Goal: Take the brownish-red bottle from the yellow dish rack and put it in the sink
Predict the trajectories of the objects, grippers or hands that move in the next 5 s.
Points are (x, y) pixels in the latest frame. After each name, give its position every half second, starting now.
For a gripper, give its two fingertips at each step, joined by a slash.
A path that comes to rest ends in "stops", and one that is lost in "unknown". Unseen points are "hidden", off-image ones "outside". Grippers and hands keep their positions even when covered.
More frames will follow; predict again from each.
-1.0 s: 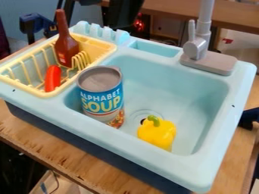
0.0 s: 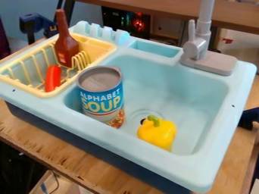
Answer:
brownish-red bottle: (66, 42) (66, 42) (66, 42) (66, 42) (66, 42) (66, 42) (67, 42) (65, 35) (62, 1) (87, 19) (101, 31)
black robot gripper: outside outside outside (53, 7)/(69, 9) (48, 11)/(67, 16) (47, 19)/(68, 25) (55, 26)/(67, 28) (52, 17)/(64, 20) outside outside outside

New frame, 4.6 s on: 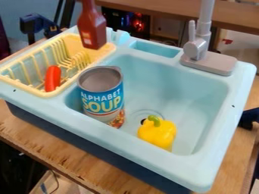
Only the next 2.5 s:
brownish-red bottle: (91, 23) (104, 33) (116, 43) (121, 52) (121, 61) (121, 70)
black robot gripper: outside outside (108, 25)/(121, 27) (106, 30)/(121, 32) (103, 38)/(122, 42) (99, 45)/(122, 51)

